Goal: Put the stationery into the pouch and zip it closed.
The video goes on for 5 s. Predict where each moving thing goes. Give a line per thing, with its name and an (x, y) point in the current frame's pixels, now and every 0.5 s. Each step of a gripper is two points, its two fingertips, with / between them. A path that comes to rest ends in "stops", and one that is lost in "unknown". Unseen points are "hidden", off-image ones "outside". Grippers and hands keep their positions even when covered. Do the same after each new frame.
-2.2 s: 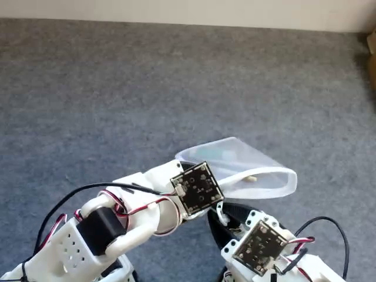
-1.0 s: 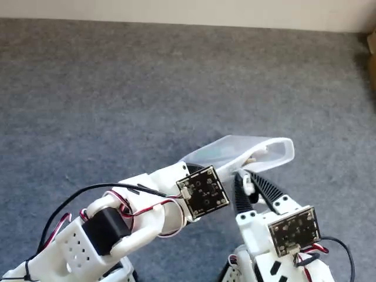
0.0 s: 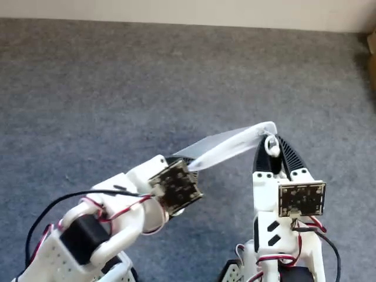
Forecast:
translucent zipper pouch: (224, 146) (217, 144) (211, 142) (206, 141) (202, 139) (193, 135) (179, 123) (165, 114) (155, 109) (151, 109) (151, 109)
cream pen: hidden hidden hidden hidden hidden hidden (185, 137) (176, 132) (161, 122) (148, 111) (148, 111)
green glue stick: hidden hidden hidden hidden hidden hidden (176, 151) (173, 148) (165, 140) (157, 131) (157, 131)
left gripper: (195, 160)/(196, 163) (183, 154)/(184, 156) (173, 148)/(175, 150) (165, 143)/(168, 145) (156, 138)/(160, 141) (145, 132)/(149, 136) (139, 125)/(152, 131) (113, 122)/(131, 123) (97, 119)/(117, 118) (96, 118)/(110, 118) (97, 121)/(100, 121)
right gripper: (265, 135)/(274, 135) (268, 135)/(277, 134) (270, 135)/(280, 133) (269, 135)/(280, 133) (271, 137)/(311, 138) (247, 150)/(289, 145) (211, 172)/(248, 151) (211, 172)/(248, 151) (211, 171)/(247, 150) (210, 170)/(239, 152) (210, 170)/(223, 161)

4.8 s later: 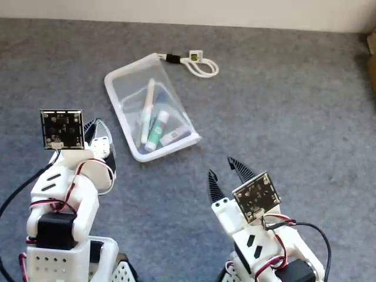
left gripper: (96, 118)/(99, 119) (99, 125)/(101, 126) (103, 123)/(105, 125) (103, 123)/(105, 125) (101, 121)/(104, 123) (106, 125)/(109, 126) (118, 144)/(120, 145) (119, 162)/(122, 162) (121, 179)/(123, 180) stops
right gripper: (210, 170)/(229, 157) (210, 169)/(214, 167) (229, 152)/(232, 150) (230, 151)/(233, 150) (237, 145)/(240, 144) (236, 144)/(240, 143) (234, 161)/(237, 160) (233, 180)/(237, 179) (233, 198)/(236, 197) stops

